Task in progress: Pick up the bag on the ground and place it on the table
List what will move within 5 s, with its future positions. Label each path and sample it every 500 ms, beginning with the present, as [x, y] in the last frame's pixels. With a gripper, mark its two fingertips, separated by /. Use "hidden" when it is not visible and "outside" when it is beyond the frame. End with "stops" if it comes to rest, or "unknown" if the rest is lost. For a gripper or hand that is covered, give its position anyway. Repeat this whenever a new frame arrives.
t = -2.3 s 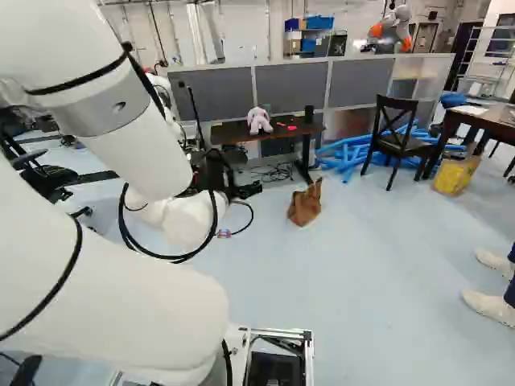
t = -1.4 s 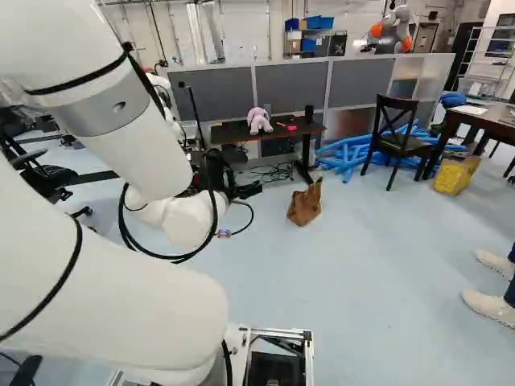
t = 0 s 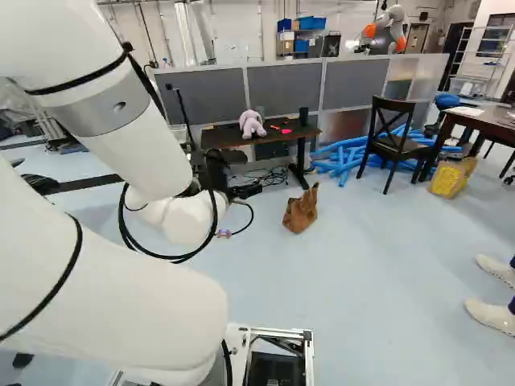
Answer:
brown paper bag: [301, 211] [287, 216] [273, 220] [258, 224] [243, 232] [257, 242] [260, 253] [259, 261] stops
black robot gripper: [224, 211]/[245, 207] [224, 211]/[245, 207] [224, 211]/[245, 207] [224, 211]/[245, 207] [224, 211]/[245, 207] [224, 211]/[245, 207] [224, 211]/[245, 207] [226, 210]/[246, 205] [230, 208]/[249, 203] [234, 205]/[251, 200] [239, 204]/[254, 198]

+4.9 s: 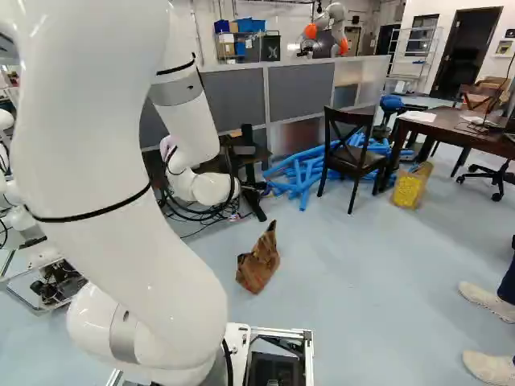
black robot gripper: [238, 203]/[253, 198] [243, 205]/[257, 199] [248, 207]/[261, 200] [253, 212]/[264, 205] [257, 219]/[267, 213] [261, 225]/[270, 220] [264, 231]/[273, 226] [264, 239]/[272, 233] [264, 245]/[272, 239] [267, 248]/[275, 242] [268, 251]/[276, 245]

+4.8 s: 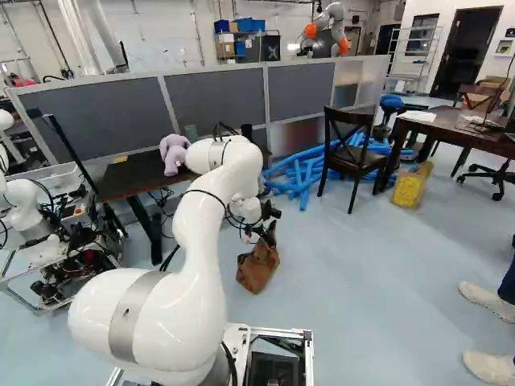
brown paper bag: [258, 264] [258, 264] [258, 264] [258, 264] [256, 265] [249, 268] [244, 272] [239, 276] [233, 279] [231, 278] [228, 277]
black robot gripper: [268, 249]/[276, 244] [268, 253]/[276, 247] [262, 250]/[268, 247] [261, 248]/[265, 246] [257, 248]/[260, 246] [251, 249]/[254, 247] [244, 252]/[247, 250] [237, 256]/[240, 254] [230, 259]/[233, 257] [227, 257]/[230, 256] [224, 256]/[227, 254]

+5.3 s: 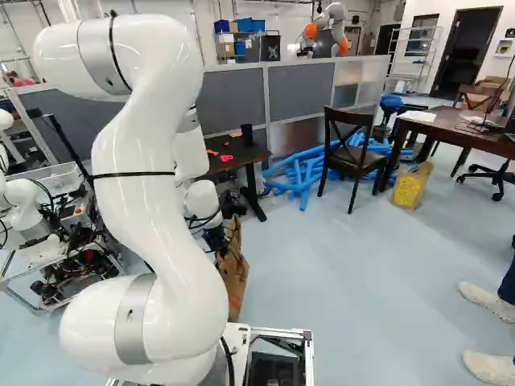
brown paper bag: [226, 277] [225, 273] [226, 268] [227, 263] [226, 258] [226, 251] [225, 242] [225, 232] [222, 226] [218, 220] [214, 214]
black robot gripper: [222, 255]/[225, 253] [221, 252]/[224, 250] [222, 248]/[225, 246] [223, 243]/[226, 242] [223, 239]/[227, 237] [224, 230]/[228, 228] [225, 218]/[229, 216] [225, 207]/[229, 205] [221, 198]/[225, 196] [217, 189]/[222, 188] [213, 181]/[218, 179]

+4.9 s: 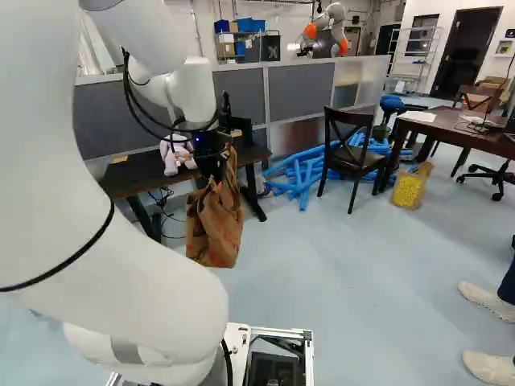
brown paper bag: [215, 216] [211, 208] [207, 201] [203, 193] [200, 186] [199, 186] [198, 186] [199, 187] stops
black robot gripper: [214, 183]/[219, 181] [209, 173]/[214, 172] [206, 164]/[210, 163] [202, 155]/[207, 154] [199, 146]/[204, 145] stops

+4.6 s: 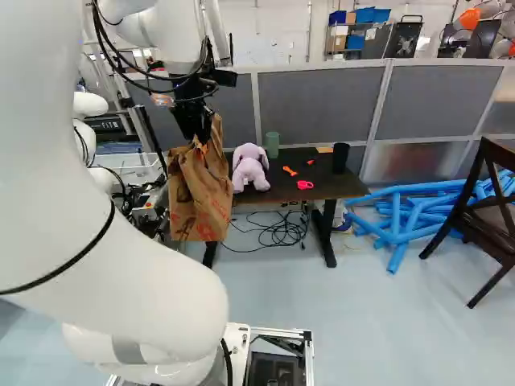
brown paper bag: [200, 187] [203, 188] [202, 188] [200, 187] [200, 186] [204, 182] [208, 176] [212, 171] [215, 167] [217, 170] [220, 174]
black robot gripper: [199, 146]/[204, 145] [199, 146]/[204, 145] [199, 146]/[204, 145] [199, 146]/[204, 145] [200, 145]/[205, 144] [204, 142]/[208, 141] [208, 137]/[213, 135] [212, 133]/[217, 131] [215, 130]/[220, 128] [217, 133]/[222, 132] [219, 141]/[224, 139]

